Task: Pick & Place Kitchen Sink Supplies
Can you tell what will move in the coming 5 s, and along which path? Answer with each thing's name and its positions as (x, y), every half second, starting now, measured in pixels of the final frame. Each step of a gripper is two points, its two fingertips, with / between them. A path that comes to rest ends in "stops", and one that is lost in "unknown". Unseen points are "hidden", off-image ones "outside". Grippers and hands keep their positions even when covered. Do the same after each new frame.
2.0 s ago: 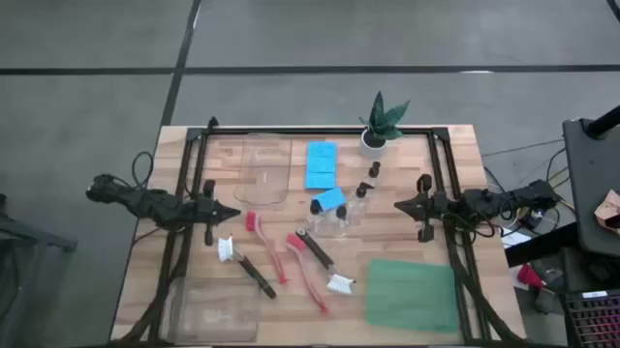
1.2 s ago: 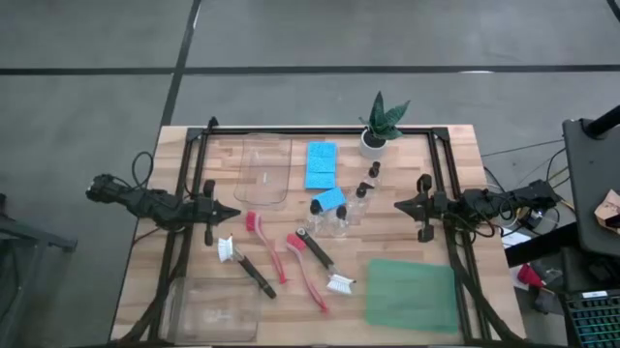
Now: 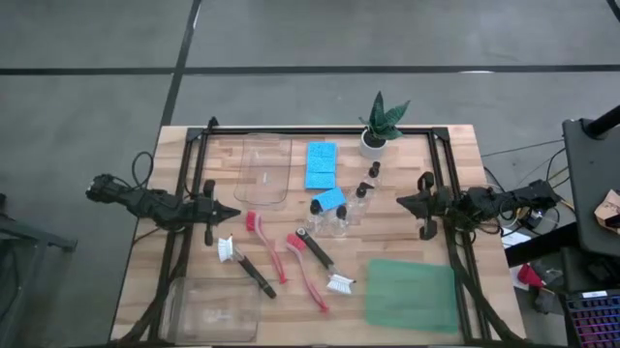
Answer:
clear pump bottle: (370, 182) (370, 182) (370, 182) (370, 182) (370, 182) (370, 182) (370, 182) (372, 181) (391, 186) (399, 211) (408, 241)
robot's right gripper: (397, 200)/(397, 200) (402, 182)/(403, 179) (380, 167)/(393, 157) (364, 156)/(380, 148) (366, 164)/(381, 156) (369, 167)/(382, 161) (372, 166)/(379, 162) (373, 165)/(378, 162) (392, 170)/(396, 168) (408, 187)/(412, 185) (414, 221)/(417, 217)

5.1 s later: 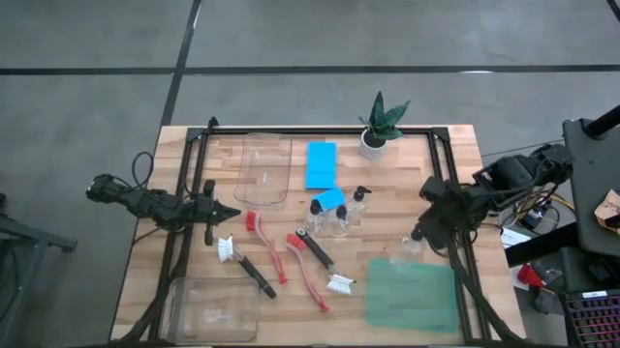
clear pump bottle: (410, 247) (414, 282) (414, 298) (414, 304) stops
robot's right gripper: (416, 227)/(418, 223) (419, 263)/(420, 257) (419, 289)/(421, 283) (418, 299)/(420, 293) (419, 304)/(423, 295) (419, 301)/(425, 284) (396, 265)/(404, 248) (374, 215)/(382, 198) (361, 185)/(368, 171) (358, 192)/(364, 178) (358, 196)/(363, 182)

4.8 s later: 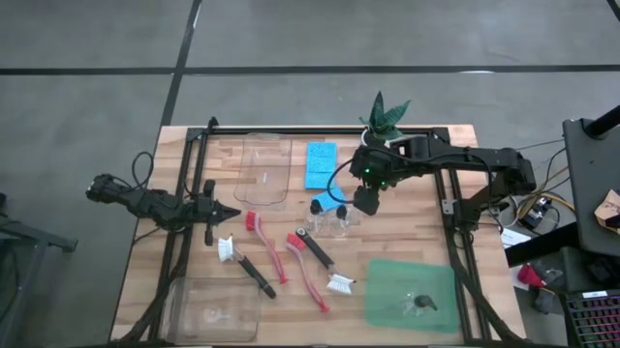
clear pump bottle: (356, 207) (356, 207) (356, 207) (359, 207) (367, 210) (390, 230) (394, 252) (397, 274) (405, 276) (415, 278) (423, 280)
robot's right gripper: (357, 194)/(362, 180) (356, 197)/(361, 184) (358, 192)/(360, 187) (365, 192)/(367, 187) (380, 189)/(383, 184) (401, 212)/(403, 207) (409, 244)/(411, 238) (408, 263)/(410, 257) (416, 268)/(418, 262) (425, 273)/(428, 267) (435, 277)/(437, 272)

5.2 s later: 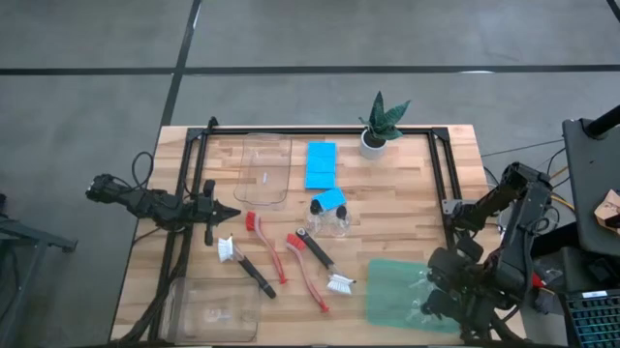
clear pump bottle: (339, 222) (339, 222) (339, 222) (339, 222) (339, 222) (339, 222) (339, 222) hidden hidden hidden (351, 233)
robot's right gripper: (435, 278)/(438, 272) (434, 281)/(440, 269) (428, 277)/(436, 262) (406, 247)/(415, 232) (367, 218)/(377, 206) (343, 207)/(354, 196) (335, 209)/(345, 198) (334, 213)/(345, 202) (337, 210)/(342, 205) (338, 209)/(342, 205) (352, 215)/(355, 210)

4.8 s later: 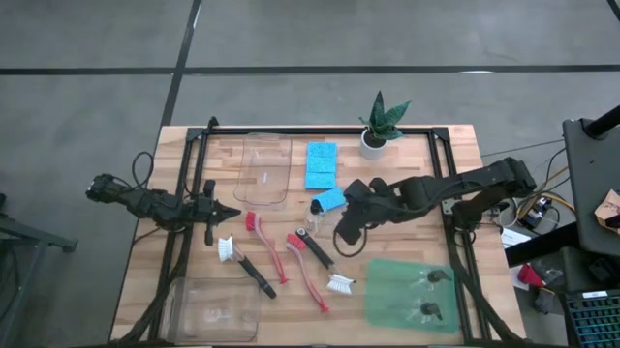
clear pump bottle: (343, 227) (363, 241) (384, 266) (386, 286) (386, 295) (386, 301) stops
robot's right gripper: (343, 212)/(346, 208) (369, 220)/(371, 215) (386, 253)/(387, 246) (386, 278)/(386, 271) (385, 291)/(385, 284) (383, 300)/(383, 293) (384, 306)/(384, 297) (378, 296)/(379, 286) (340, 250)/(346, 235) (319, 208)/(327, 195) (309, 206)/(317, 193)

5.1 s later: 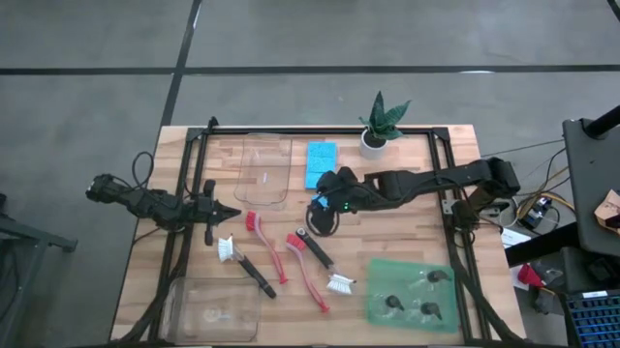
clear pump bottle: (316, 217) (316, 217) (316, 217) (328, 220) (355, 226) (377, 246) (382, 266) (382, 273) stops
robot's right gripper: (309, 206)/(317, 193) (307, 208)/(315, 197) (310, 205)/(313, 201) (315, 206)/(317, 201) (353, 208)/(355, 203) (391, 235)/(391, 229) (389, 262)/(389, 256) (381, 273)/(382, 266) (380, 274)/(381, 267) (382, 276)/(384, 267) (382, 272)/(385, 260)

